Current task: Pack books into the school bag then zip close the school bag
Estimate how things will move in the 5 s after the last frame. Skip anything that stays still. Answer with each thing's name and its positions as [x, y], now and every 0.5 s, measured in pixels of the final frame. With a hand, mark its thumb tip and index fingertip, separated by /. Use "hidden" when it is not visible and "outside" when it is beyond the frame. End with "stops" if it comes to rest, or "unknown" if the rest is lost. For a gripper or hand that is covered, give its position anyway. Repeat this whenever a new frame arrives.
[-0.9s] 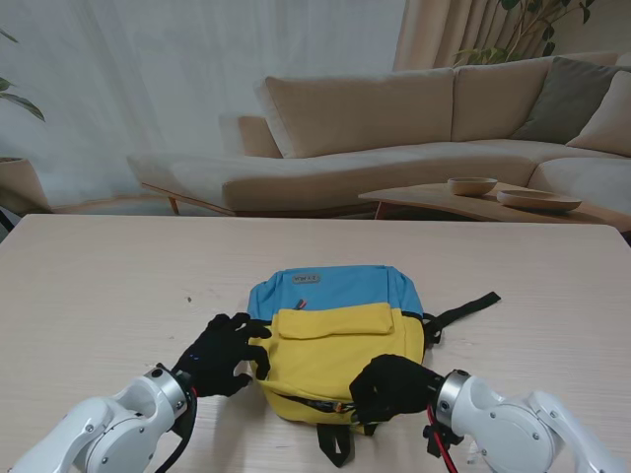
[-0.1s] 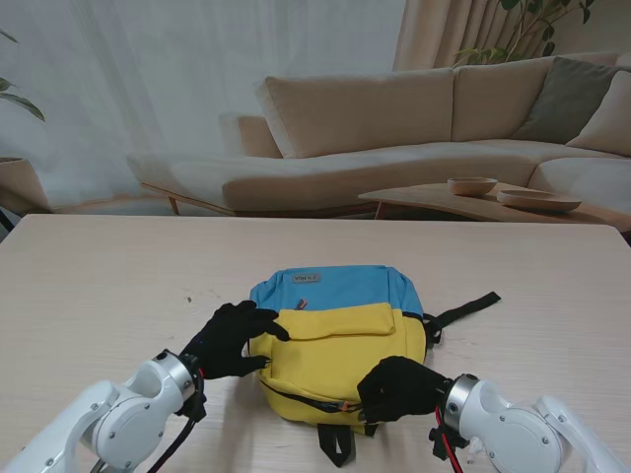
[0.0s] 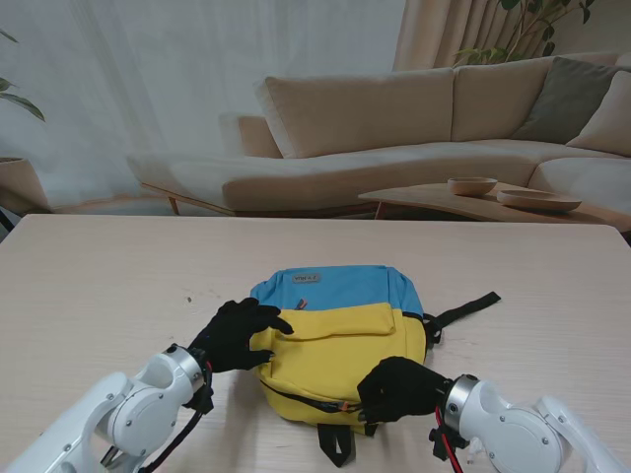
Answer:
left hand: [272, 356]/[291, 332] [273, 366]/[297, 335] [272, 369]/[299, 333] [270, 370]/[298, 332] [269, 368]/[295, 328] [289, 352]/[311, 309] [305, 360]/[329, 313] [309, 369]/[336, 320] stops
right hand: [360, 416]/[361, 407] [365, 418]/[366, 408] [387, 407]/[388, 397] [417, 386]/[420, 378] [433, 373]/[437, 365] [429, 374]/[433, 366] [434, 368]/[439, 360] [437, 342]/[443, 335] [427, 302]/[436, 296] [417, 277]/[429, 273] [410, 260]/[422, 258]

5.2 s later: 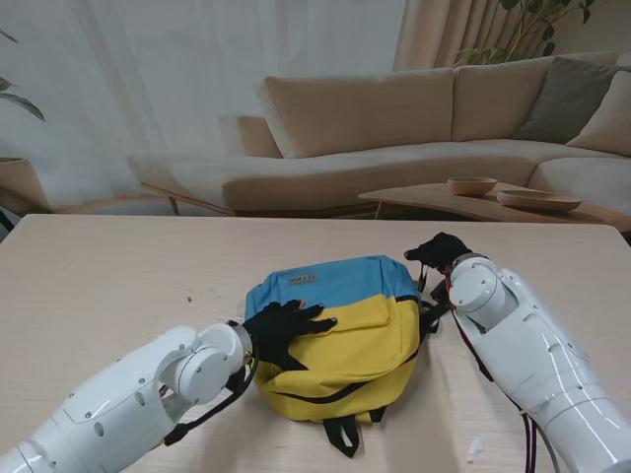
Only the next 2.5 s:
left hand: [306, 369]/[335, 321] [304, 369]/[334, 321] [300, 366]/[326, 318] [287, 344]/[305, 295] [285, 318]/[292, 269] [283, 303]/[285, 253]
right hand: [406, 255]/[418, 253] [403, 253]/[414, 250] [409, 251]/[415, 240] [397, 255]/[398, 232] [371, 286]/[369, 248] [355, 305]/[352, 257]

